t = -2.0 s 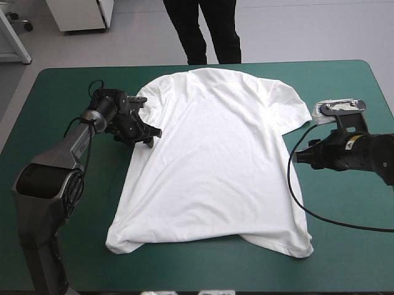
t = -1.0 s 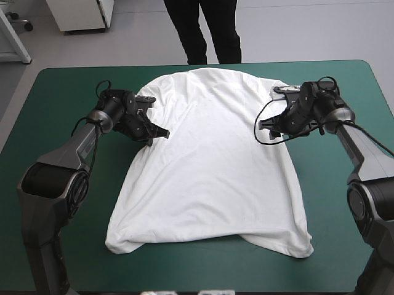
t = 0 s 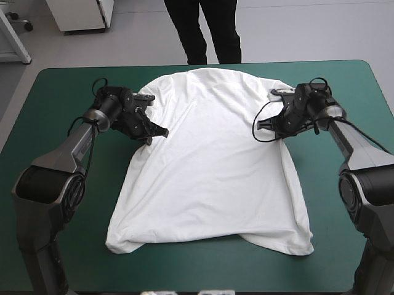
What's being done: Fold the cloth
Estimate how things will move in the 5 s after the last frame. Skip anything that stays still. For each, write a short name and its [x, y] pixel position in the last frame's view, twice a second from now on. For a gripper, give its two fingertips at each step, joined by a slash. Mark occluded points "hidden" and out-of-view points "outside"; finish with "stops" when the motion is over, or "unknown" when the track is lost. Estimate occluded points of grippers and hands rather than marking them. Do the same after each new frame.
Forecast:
white T-shirt: [213, 162] [212, 137] [212, 112] [211, 87] [211, 61] [208, 92] [203, 126] [204, 151] [204, 158] stops
left gripper: [150, 144]/[148, 142] [133, 100]/[131, 98] [116, 56]/[114, 53] [109, 24]/[108, 21] [121, 11]/[120, 8] [129, 75]/[128, 73] [122, 154]/[120, 152] [118, 195]/[117, 193] [116, 197]/[110, 193] [112, 189]/[102, 183] [108, 182]/[94, 174]
right gripper: [277, 138]/[279, 136] [288, 97]/[289, 95] [298, 56]/[299, 53] [302, 26]/[303, 23] [294, 15]/[296, 12] [286, 76]/[287, 74] [285, 149]/[286, 146] [286, 186]/[288, 184] [289, 187]/[289, 180] [292, 179]/[290, 164] [295, 171]/[291, 149]

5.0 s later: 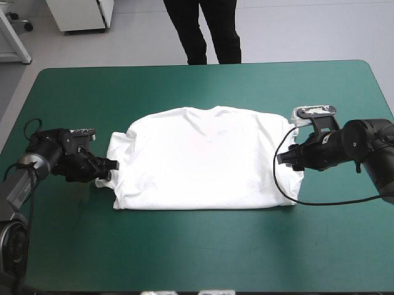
left gripper: [108, 181]/[94, 173] [105, 181]/[97, 176] [108, 171]/[106, 168] [135, 167]/[134, 165] [158, 177]/[151, 171] [153, 170]/[141, 164] [135, 167]/[123, 165] [125, 190]/[114, 185] [127, 195]/[119, 191] [128, 200]/[124, 197] [129, 203]/[127, 201]
right gripper: [295, 170]/[291, 148] [298, 169]/[294, 147] [301, 169]/[297, 146] [301, 169]/[297, 147] [301, 170]/[297, 147] [300, 170]/[296, 147] [300, 171]/[295, 148] [298, 173]/[295, 152] [295, 181]/[295, 162] [292, 189]/[295, 172] [288, 196]/[294, 181]

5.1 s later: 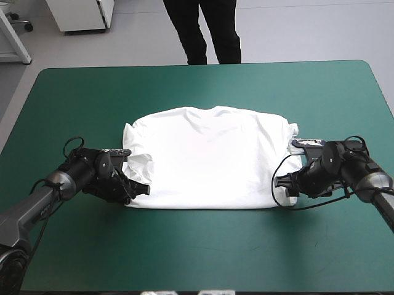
white T-shirt: [209, 159] [209, 159] [209, 159] [210, 149] [210, 133] [211, 128] [214, 127] stops
left gripper: [129, 203]/[127, 201] [129, 203]/[127, 201] [129, 201]/[126, 199] [129, 172]/[127, 169] [136, 137]/[134, 134] [144, 116]/[142, 114] [151, 117]/[149, 115] [159, 120]/[147, 116] [181, 107]/[179, 105] [193, 120]/[190, 118] [204, 132]/[202, 130]
right gripper: [288, 197]/[294, 182] [281, 200]/[289, 190] [281, 201]/[284, 198] [289, 176]/[291, 173] [287, 137]/[289, 135] [282, 114]/[284, 112] [285, 117]/[287, 114] [277, 118]/[292, 118] [286, 109]/[302, 109] [286, 114]/[298, 110] [287, 119]/[294, 112]

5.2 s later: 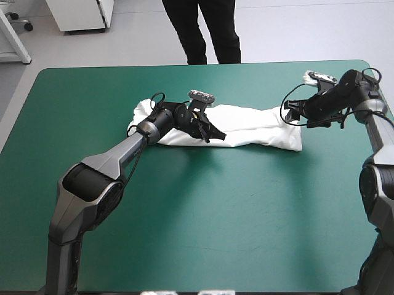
white T-shirt: [214, 127] [214, 127] [212, 125] [203, 118] [199, 118] [195, 119] [179, 122] [173, 125] [172, 127] [172, 126] [187, 126]
left gripper: [209, 138]/[207, 136] [209, 138]/[207, 136] [209, 139]/[207, 136] [209, 140]/[207, 138] [204, 141]/[203, 139] [166, 117]/[165, 115] [108, 168]/[107, 164] [93, 186]/[93, 180] [97, 184]/[97, 179] stops
right gripper: [287, 122]/[292, 112] [277, 129]/[288, 119] [273, 128]/[275, 124] [249, 100]/[251, 96] [240, 99]/[241, 95] [231, 100]/[232, 97] [187, 111]/[188, 106] [178, 109]/[184, 104] [204, 111]/[215, 104] [204, 125]/[210, 120] [220, 130]/[223, 127]

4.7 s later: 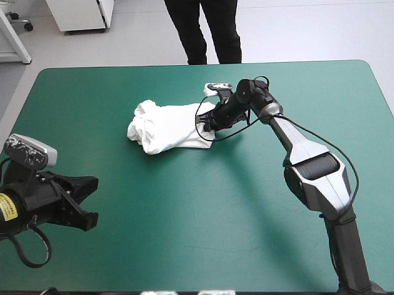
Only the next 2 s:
white T-shirt: [172, 126] [196, 126] [225, 128] [281, 140] [324, 157]
right gripper: [204, 130]/[208, 127] [229, 130]/[232, 127] [260, 132]/[262, 130] [319, 147]/[321, 145] [367, 171]/[369, 169]

